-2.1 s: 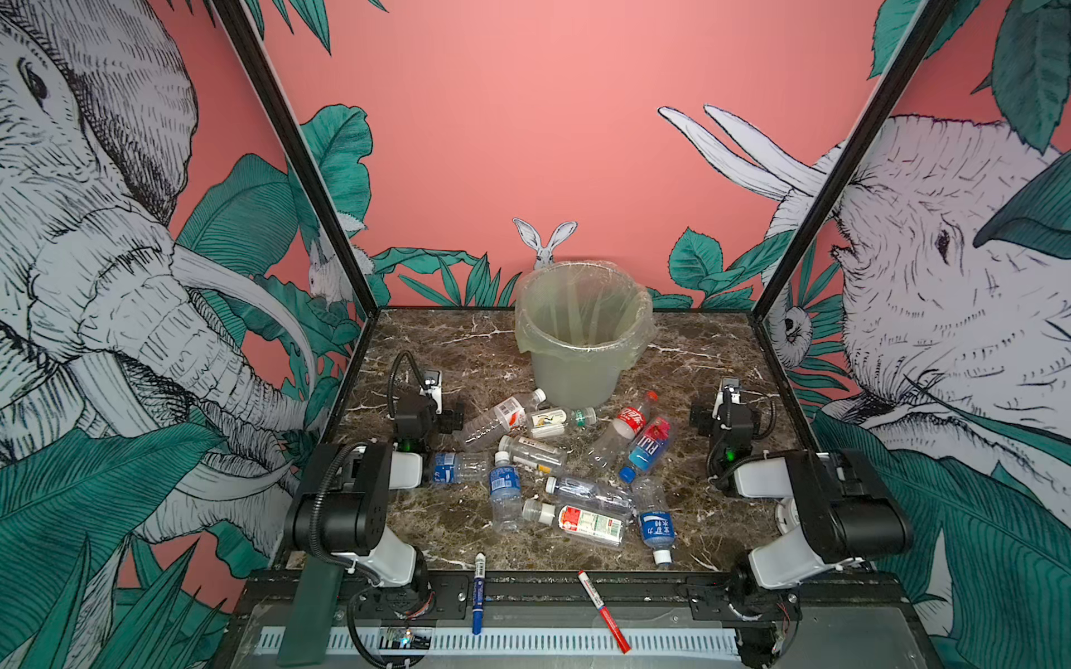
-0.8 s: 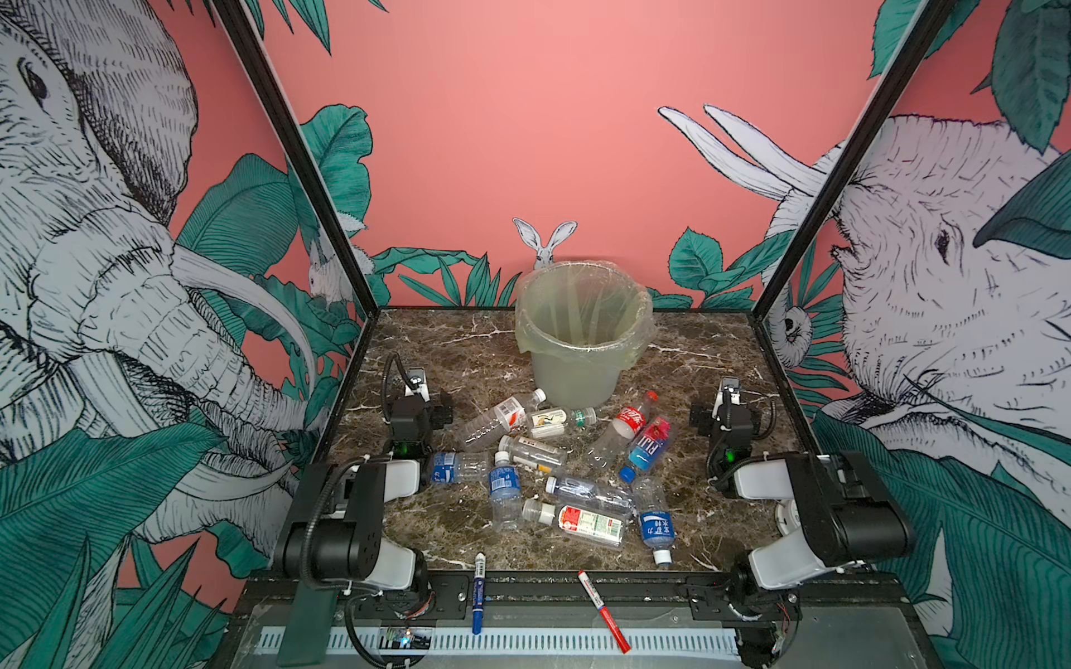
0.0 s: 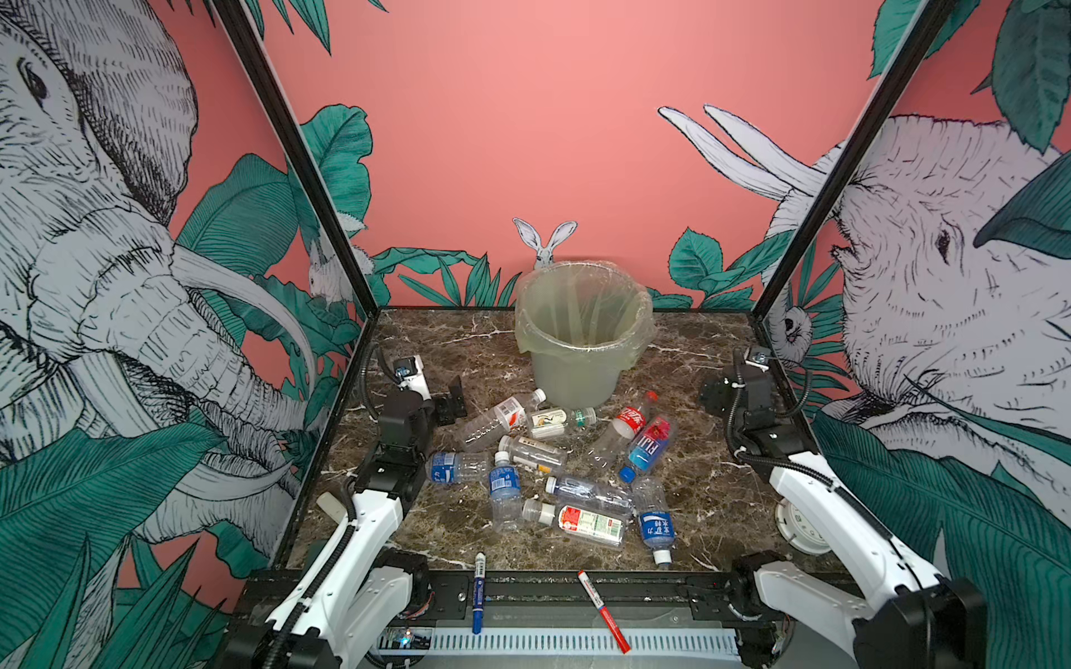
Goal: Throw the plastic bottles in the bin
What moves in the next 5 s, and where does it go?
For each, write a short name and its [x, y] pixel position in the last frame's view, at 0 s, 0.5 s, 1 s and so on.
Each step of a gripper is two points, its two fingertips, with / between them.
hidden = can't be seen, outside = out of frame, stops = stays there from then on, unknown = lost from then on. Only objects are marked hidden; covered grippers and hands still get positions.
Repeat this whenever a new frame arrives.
blue-label bottle with white cap: [654, 520] [654, 520] [654, 520] [655, 521] [658, 522] [659, 522] [663, 521] [676, 509] [658, 384] [633, 248] hidden
left gripper: [402, 380]/[457, 380] [435, 410]/[489, 410] [448, 425]/[500, 428] [447, 433]/[499, 437] stops
right gripper: [705, 383]/[758, 383] [663, 440]/[706, 425] [634, 487]/[673, 472] [630, 499]/[669, 487] [634, 504]/[669, 495] [638, 507]/[669, 499] [644, 508]/[674, 500] [659, 499]/[690, 492] [636, 378]/[673, 373] [601, 254]/[649, 252] [620, 302]/[674, 299]

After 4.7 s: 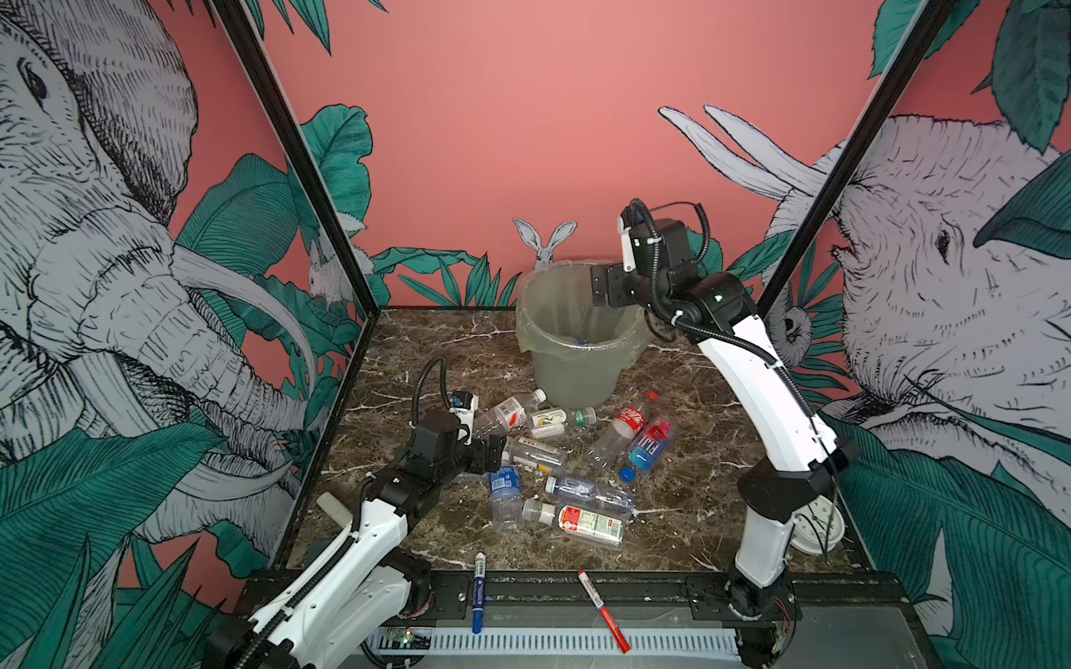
blue-label bottle with white cap: [505, 492] [505, 492] [505, 492] [505, 492] [505, 492] [505, 492] [505, 492] [505, 491] [505, 477] [524, 427] [574, 299]
left gripper: [449, 433]/[500, 437] [455, 437]/[507, 442] [468, 453]/[517, 460] [479, 465]/[524, 472] [487, 471]/[531, 482] [490, 476]/[535, 488] [493, 475]/[540, 487] [497, 478]/[534, 488] [491, 475]/[520, 482] [505, 432]/[536, 440] [553, 312]/[588, 318]
right gripper: [594, 269]/[648, 266] [638, 323]/[692, 321] [666, 400]/[717, 397] [676, 443]/[726, 440] [679, 445]/[729, 441] [676, 445]/[727, 442] [673, 445]/[723, 442] [671, 445]/[721, 441] [667, 443]/[717, 440] [660, 440]/[710, 436] [654, 437]/[704, 432]

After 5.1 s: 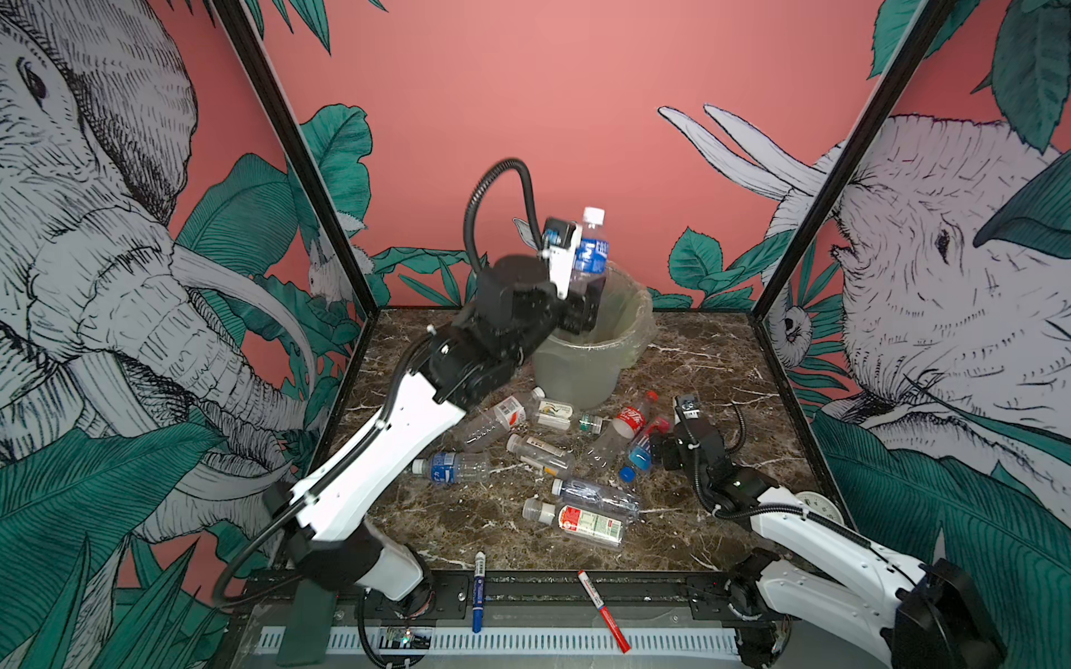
blue-label bottle with white cap: [587, 266] hidden [592, 341] stops
left gripper: [566, 281]/[602, 286] [544, 289]/[592, 296] [499, 351]/[547, 358] [477, 393]/[521, 408] [457, 430]/[496, 454] [449, 441]/[485, 470] [444, 450]/[470, 480] [445, 449]/[470, 480] [444, 452]/[472, 479] [440, 458]/[476, 476] [438, 462]/[478, 471]

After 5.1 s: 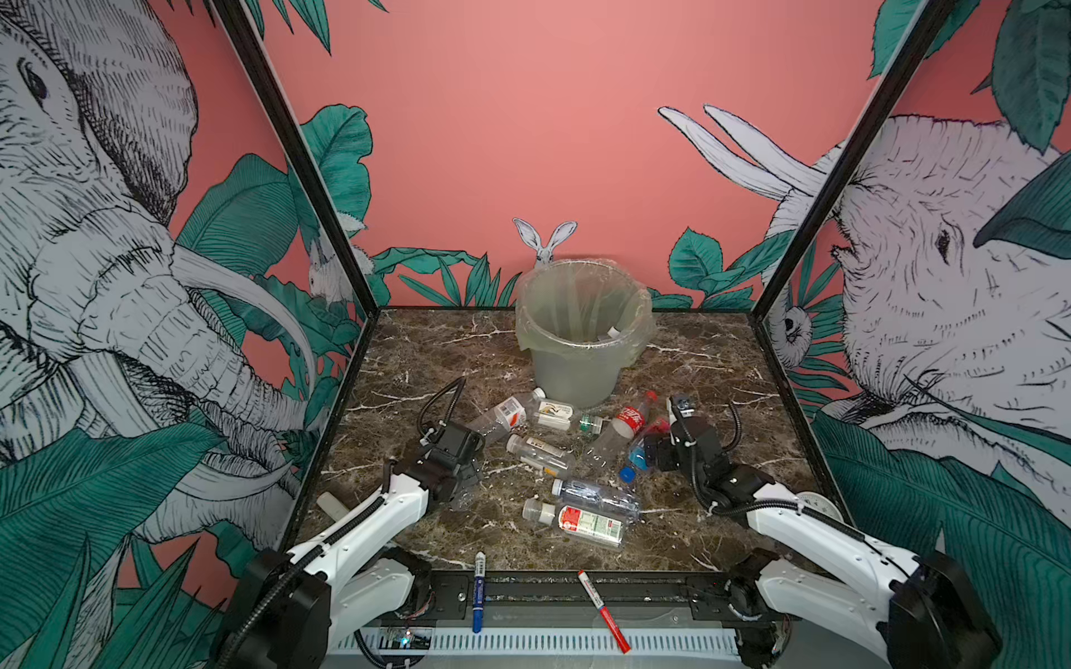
blue-label bottle with white cap: [457, 468] [457, 468] [458, 467] [457, 460] [469, 458] [508, 391] [557, 274] hidden hidden hidden hidden
left gripper: [438, 463]/[479, 470] [440, 465]/[478, 469] [443, 465]/[475, 465] [442, 463]/[474, 463] [452, 463]/[483, 465] [489, 398]/[521, 402] [535, 279]/[571, 285] [508, 270]/[558, 272] [484, 325]/[537, 326] [478, 386]/[528, 390] [491, 410]/[538, 416]
right gripper: [646, 437]/[696, 432] [646, 437]/[696, 432] [646, 437]/[696, 432] [646, 437]/[696, 432] [646, 437]/[696, 432] [646, 437]/[696, 432] [646, 437]/[696, 432] [646, 437]/[696, 432] [644, 431]/[694, 426] [640, 431]/[683, 422] [635, 435]/[674, 425]

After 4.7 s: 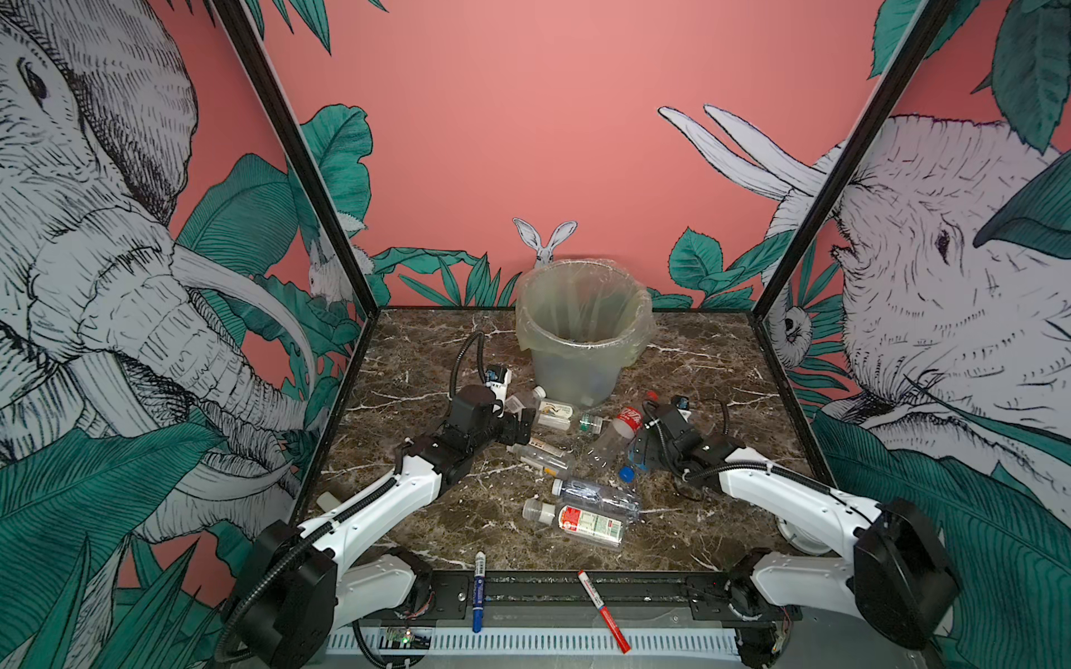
blue and red bottle with blue cap: [646, 447] [647, 448] [649, 451] [650, 454] [649, 455] [651, 457] [660, 459] [673, 460] [683, 391] [642, 336] [577, 332]
left gripper: [484, 406]/[532, 411] [497, 414]/[543, 420] [507, 420]/[552, 426] stops
right gripper: [636, 435]/[676, 423] [634, 436]/[672, 426] [634, 438]/[670, 430] [634, 440]/[668, 434] [633, 440]/[666, 435] [634, 442]/[667, 437] [645, 447]/[676, 443] [659, 452]/[691, 450] [666, 390]/[704, 388] [645, 313]/[691, 311] [616, 281]/[669, 277]

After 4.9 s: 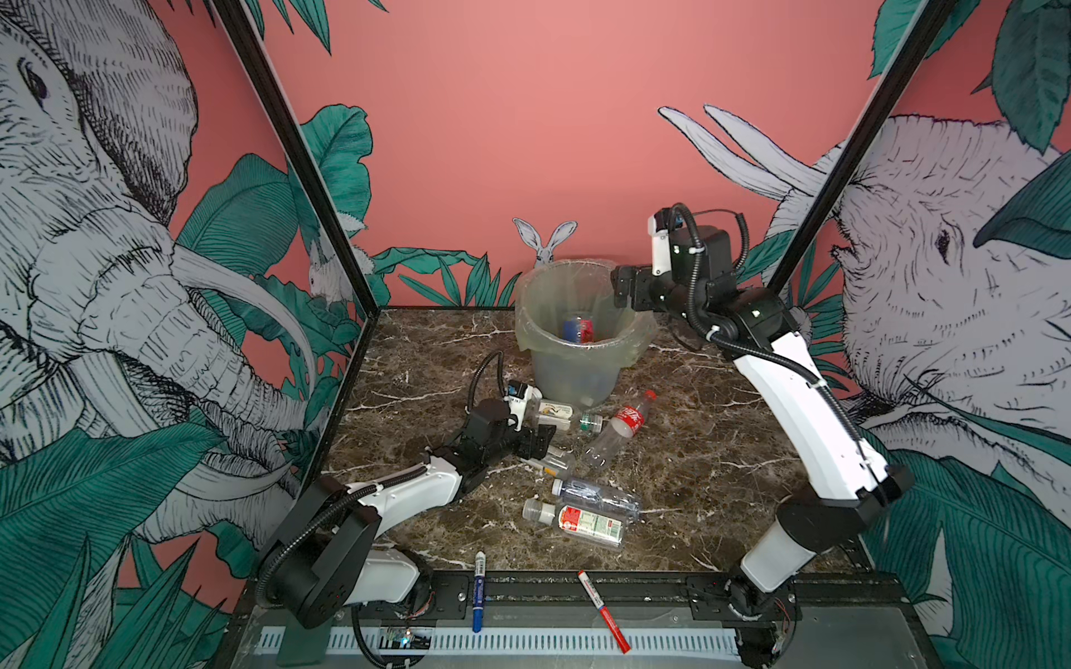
clear bottle with white and red label: [500, 420] [500, 420] [500, 420] [500, 420] [500, 420] [500, 420] [497, 419] [492, 418] [490, 416] [482, 410] [477, 383]
left gripper: [509, 421]/[554, 428] [500, 417]/[545, 424] [491, 412]/[536, 420] [483, 411]/[527, 420] [478, 415]/[519, 425] [477, 416]/[515, 426] [477, 419]/[511, 426] [477, 420]/[508, 426] [474, 421]/[504, 426] [464, 425]/[492, 428] [457, 411]/[489, 415]
right gripper: [614, 273]/[668, 269] [628, 333]/[680, 330] [642, 394]/[692, 390] [652, 429]/[701, 426] [652, 427]/[701, 425] [648, 428]/[696, 425] stops

